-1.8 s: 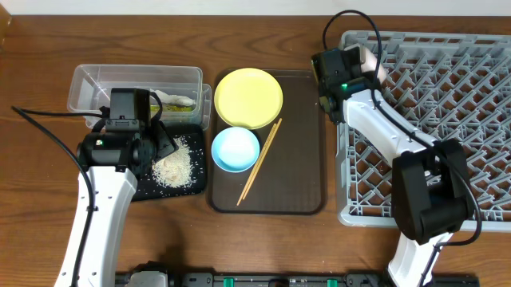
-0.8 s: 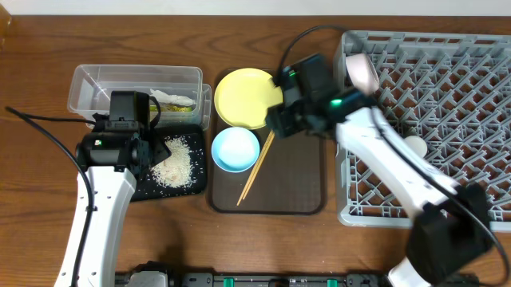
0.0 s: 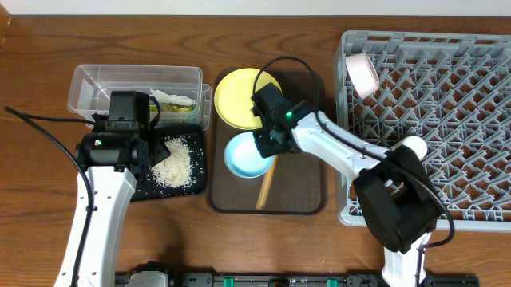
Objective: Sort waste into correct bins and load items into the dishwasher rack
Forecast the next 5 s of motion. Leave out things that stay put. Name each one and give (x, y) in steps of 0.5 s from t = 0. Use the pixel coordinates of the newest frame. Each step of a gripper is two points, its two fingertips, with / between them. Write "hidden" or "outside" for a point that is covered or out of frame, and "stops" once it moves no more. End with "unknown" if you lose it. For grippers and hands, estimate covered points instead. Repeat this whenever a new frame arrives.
light blue bowl: (248, 155) (283, 108) (391, 48) (434, 39) (435, 47) (429, 51) (428, 50) (431, 45) (442, 46) (429, 56) (425, 64)
wooden chopstick: (272, 167) (306, 168) stops
wooden chopstick: (269, 167) (279, 167) stops
robot's right gripper: (267, 146)/(269, 146) (310, 99)/(310, 99) (435, 39)/(435, 39) (469, 34)/(469, 34) (461, 49)/(461, 49) (450, 51)/(450, 51) (440, 55)/(440, 55) (446, 34)/(446, 34) (459, 37)/(459, 37) (444, 48)/(444, 48) (434, 75)/(435, 74)

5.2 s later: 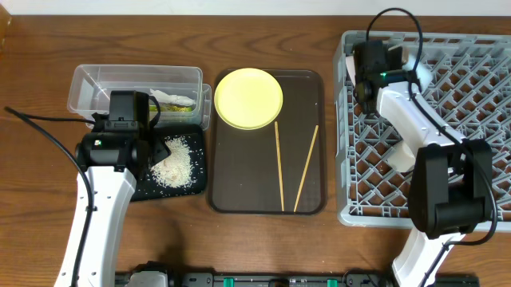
light blue bowl: (413, 73) (405, 76) stops
wooden chopstick: (306, 168) (306, 168) (306, 168) (306, 167) (306, 166) (315, 141) (354, 134) (355, 136) (357, 143) (358, 148) (358, 148)
robot's right gripper: (411, 93)/(416, 92) (358, 85)/(372, 83) (294, 137)/(307, 135) (297, 169)/(308, 169) (304, 169)/(304, 169) (317, 135)/(317, 135) (356, 128)/(356, 128) (359, 134)/(365, 135) (325, 117)/(335, 116) (280, 149)/(289, 147) (286, 163)/(286, 163)

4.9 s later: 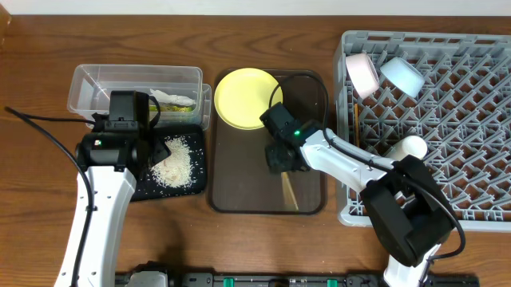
yellow plate: (248, 98) (248, 98) (248, 98) (248, 98) (249, 102) (250, 107) (252, 114) (291, 102) (361, 111) (382, 122) (373, 129)
wooden chopstick: (283, 167) (309, 153) (333, 149) (357, 144) stops
robot's right gripper: (281, 163)/(283, 163) (310, 144)/(310, 144) (359, 128)/(359, 128) (352, 128)/(359, 128) (309, 81)/(321, 81) (275, 102)/(285, 101) (286, 114)/(286, 114) (326, 90)/(326, 90) (428, 97)/(428, 97) (421, 107)/(421, 107) (384, 108)/(390, 107)

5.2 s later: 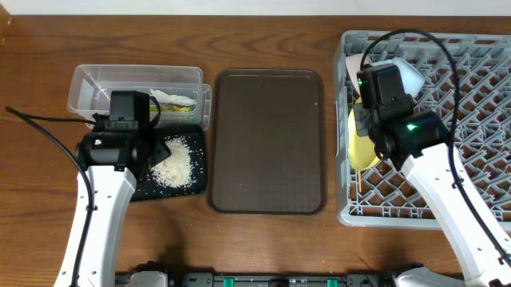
robot's left gripper: (128, 164)/(156, 147) (144, 151)/(178, 140) (152, 174)/(182, 168) (137, 176)/(179, 170) stops
robot's right gripper: (374, 106)/(388, 104) (395, 107)/(422, 112) (388, 135)/(415, 141) (385, 174)/(428, 181) (382, 189)/(425, 197) (388, 169)/(433, 172) (390, 156)/(438, 154) (376, 164)/(421, 162) stops

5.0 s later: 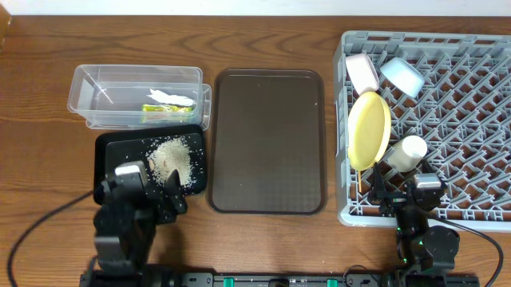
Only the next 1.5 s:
robot's left gripper: (137, 177)/(179, 173) (149, 164)/(189, 164) stops

